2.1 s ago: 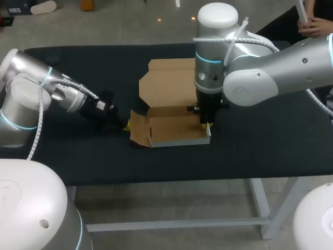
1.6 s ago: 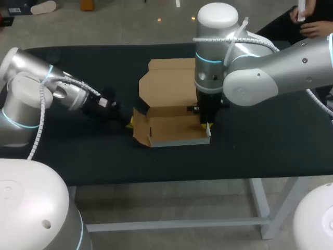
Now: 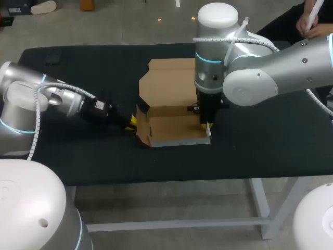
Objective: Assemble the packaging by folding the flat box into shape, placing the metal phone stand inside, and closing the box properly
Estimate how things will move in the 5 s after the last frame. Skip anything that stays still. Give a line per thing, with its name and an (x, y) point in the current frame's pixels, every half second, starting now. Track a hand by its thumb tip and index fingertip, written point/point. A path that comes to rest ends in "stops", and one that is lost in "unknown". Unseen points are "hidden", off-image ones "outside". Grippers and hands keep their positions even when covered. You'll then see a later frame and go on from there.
hand on the left: (311, 26)/(305, 32) (311, 26)/(305, 30) (310, 24)/(304, 27) (305, 23)/(299, 26) (304, 24)/(299, 27) (304, 25)/(298, 28) (302, 25)/(296, 29) (307, 27)/(301, 31) (314, 30)/(307, 34) (319, 33)/(312, 37) (319, 34)/(313, 38)
hand on the right: (316, 27)/(305, 34) (317, 27)/(307, 34) (313, 28)/(301, 34) (313, 31)/(301, 38) (316, 32)/(304, 39) (316, 32)/(306, 39) (318, 32)/(307, 39) (323, 33)/(313, 39) (328, 33)/(318, 39) outside outside
robot's left gripper: (133, 124) (136, 124) (142, 122) (145, 120) (148, 120) (150, 121) (150, 123) stops

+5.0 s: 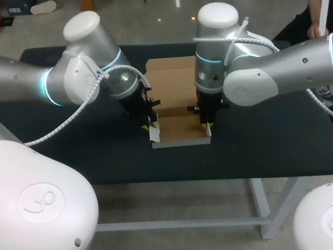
hand on the left: (319, 34)/(313, 38) (315, 35)/(309, 38) (311, 35)/(304, 38) (299, 32)/(292, 36) (292, 26)/(286, 30) (291, 25)/(285, 29) (291, 25)/(285, 30) (296, 26)/(289, 30) (300, 19)/(294, 23) (295, 19)/(288, 24) (295, 24)/(289, 28)
robot's right gripper: (209, 125) (209, 125) (209, 125) (209, 125) (209, 125) (209, 125) (208, 124) (211, 121) (222, 121) (223, 116) (238, 120)

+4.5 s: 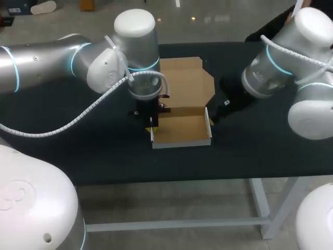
cardboard box: (177, 103) (177, 103) (175, 102) (171, 101) (169, 102) (168, 102) (169, 102) (171, 102) stops
hand on the left: (295, 19)/(288, 24) (295, 24)/(289, 28) (296, 27)/(289, 31) (293, 27)/(287, 30) (297, 27)/(290, 31) (293, 27)/(287, 30) (295, 27)/(289, 30) (297, 27)/(291, 30) (299, 27)/(293, 31) (296, 27)/(289, 30) (296, 27)/(289, 31)
robot's left gripper: (151, 128) (151, 128) (149, 127) (145, 126) (142, 126) (142, 126) (144, 126) (145, 126) (149, 124) (148, 120) (132, 117)
robot's right gripper: (223, 116) (238, 120) (243, 125) (245, 126) (248, 128) (249, 128) (249, 128) (249, 128) (249, 128) (250, 126) (256, 122)

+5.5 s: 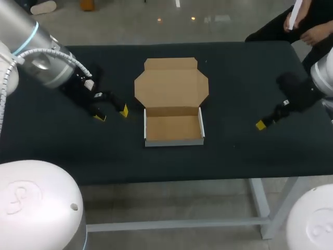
robot's left gripper: (112, 114) (99, 114) (88, 119) (84, 122) (82, 123) (81, 121) (81, 121) stops
robot's right gripper: (269, 121) (282, 121) (287, 118) stops

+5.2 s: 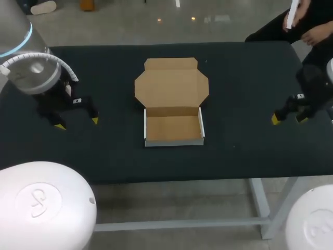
robot's left gripper: (78, 121) (78, 121) (71, 121) (64, 116) (56, 110) (50, 103) (49, 99) (49, 99) (45, 96) (44, 89) (44, 83)

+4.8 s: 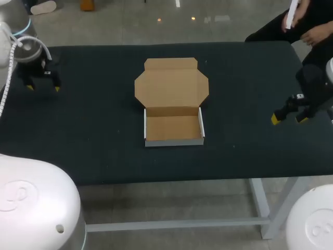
hand on the left: (291, 26)/(284, 30) (292, 26)/(285, 31) (288, 26)/(281, 30) (285, 25)/(277, 30) (281, 25)/(274, 29) (286, 29)/(278, 33) (290, 33)/(283, 37) (292, 33)/(286, 39) (298, 36)/(289, 41) stops
robot's left gripper: (44, 86) (45, 78) (47, 77) (47, 77) (47, 77) (46, 78) (46, 76) (47, 74) (46, 72) (47, 71) (48, 70)

